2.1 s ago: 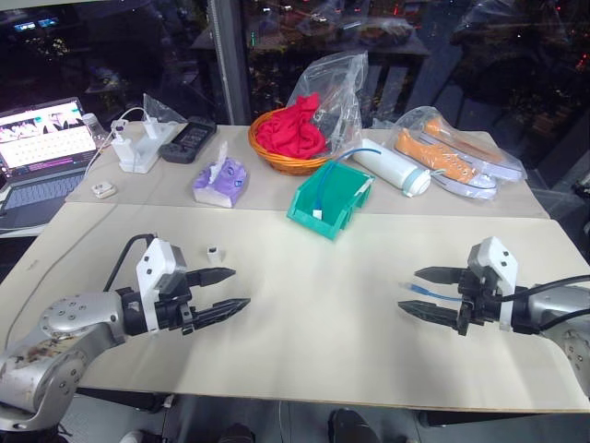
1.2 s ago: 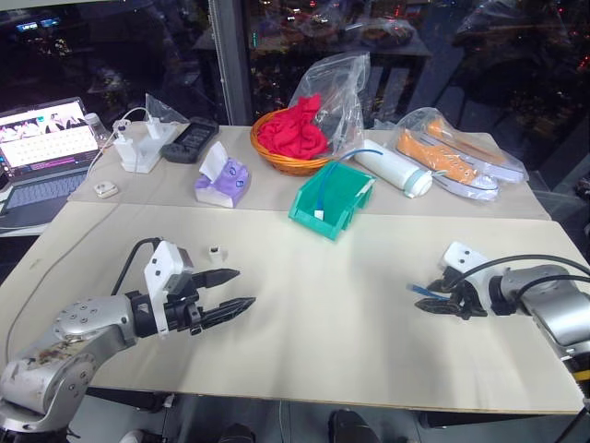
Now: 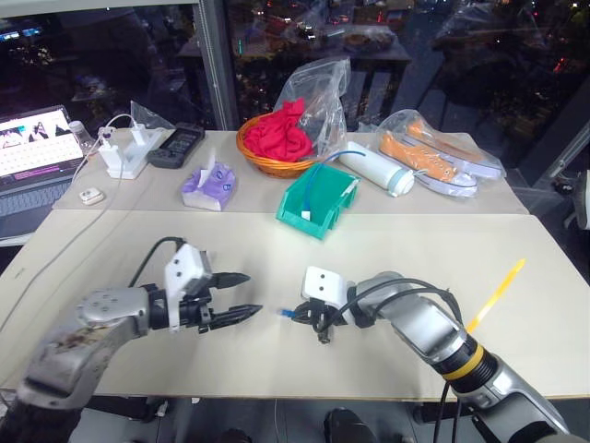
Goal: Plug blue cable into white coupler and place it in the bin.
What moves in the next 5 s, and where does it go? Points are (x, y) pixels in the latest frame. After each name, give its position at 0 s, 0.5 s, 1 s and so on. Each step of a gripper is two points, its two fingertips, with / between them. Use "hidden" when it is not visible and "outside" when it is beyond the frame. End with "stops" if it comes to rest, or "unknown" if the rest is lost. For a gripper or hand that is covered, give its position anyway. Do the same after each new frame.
blue network cable: (330, 317) (333, 318) (336, 316) (350, 301) (373, 267) (371, 269) (370, 258) stops
left gripper: (251, 278)/(264, 306) (280, 286)/(286, 313) (291, 298)/(293, 318) (301, 303)/(303, 309) (320, 279)/(322, 287) (321, 280)/(323, 287) (316, 275)/(318, 285) (316, 275)/(318, 285) (313, 276)/(314, 287) stops
right gripper: (292, 313)/(291, 318) (324, 286)/(313, 314) (342, 284)/(326, 311) (341, 280)/(325, 302) (303, 293)/(301, 296) (315, 266)/(321, 279) (315, 275)/(319, 282) (315, 274)/(318, 282) (310, 276)/(314, 283) stops

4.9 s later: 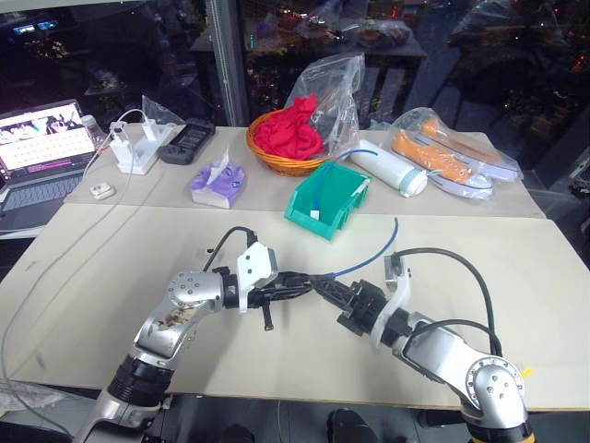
blue network cable: (367, 260) (365, 263) (364, 264) (363, 261) (359, 261) (368, 246) (366, 239) (356, 239) (360, 237) (364, 235) (373, 231)
white coupler: (212, 254) (212, 254) (212, 254) (212, 254) (212, 254) (212, 254) (212, 254) (212, 254) (241, 261) (270, 268) (301, 288)
left gripper: (311, 276)/(313, 288) (311, 278)/(313, 288) (312, 279)/(315, 287) (313, 278)/(315, 286) (312, 276)/(314, 284) (299, 267)/(307, 287) (212, 273)/(246, 276) (195, 262)/(228, 264) (229, 265)/(253, 270) (263, 268)/(279, 275) (297, 284)/(307, 293)
right gripper: (309, 276)/(313, 283) (304, 270)/(309, 281) (309, 271)/(314, 281) (316, 272)/(320, 280) (318, 272)/(322, 279) (327, 255)/(330, 261) (323, 253)/(324, 259) (312, 262)/(314, 269) (315, 260)/(318, 266) (318, 258)/(321, 264) (326, 256)/(328, 262)

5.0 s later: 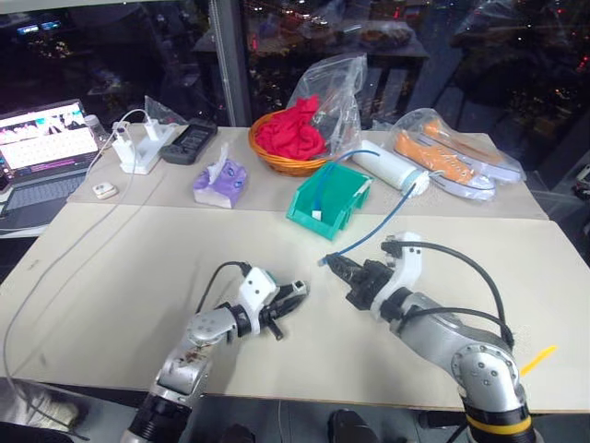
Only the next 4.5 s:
blue network cable: (373, 231) (365, 241) (365, 239) (361, 235) (342, 238) (335, 241) (327, 242) (318, 244) (323, 239) (343, 120)
white coupler: (301, 288) (324, 297) (325, 297) (327, 298) (326, 303) (322, 305) (318, 308) (313, 311) (320, 303) (302, 182)
left gripper: (297, 284)/(307, 293) (319, 293)/(329, 303) (321, 293)/(332, 304) (323, 294)/(334, 304) (321, 299)/(332, 308) (318, 301)/(329, 311) (314, 304)/(325, 314) (310, 306)/(320, 317) (314, 287)/(325, 308) (294, 275)/(309, 291)
right gripper: (326, 256)/(328, 262) (325, 286)/(326, 293) (328, 285)/(328, 292) (331, 285)/(330, 292) (328, 290)/(325, 295) (324, 292)/(322, 298) (321, 294)/(318, 300) (317, 297)/(314, 303) (321, 291)/(317, 296) (312, 165)/(313, 173)

